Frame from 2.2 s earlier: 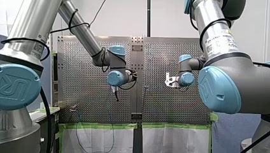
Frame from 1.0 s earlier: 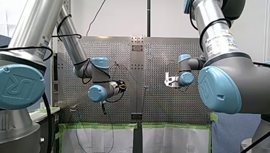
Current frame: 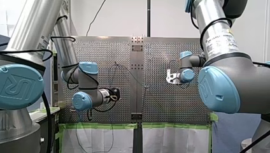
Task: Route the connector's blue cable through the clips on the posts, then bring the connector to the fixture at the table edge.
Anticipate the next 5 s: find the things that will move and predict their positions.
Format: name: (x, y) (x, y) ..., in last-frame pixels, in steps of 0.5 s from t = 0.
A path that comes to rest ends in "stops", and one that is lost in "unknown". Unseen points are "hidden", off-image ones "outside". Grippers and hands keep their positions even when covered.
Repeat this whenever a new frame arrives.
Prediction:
robot's left gripper: (119, 94) (119, 92) (117, 93) (115, 94) (115, 95) stops
robot's right gripper: (178, 81) (183, 70) (193, 64) (203, 64) (204, 64) (204, 63) (202, 64) (200, 65) (201, 64) (200, 64) (203, 64)

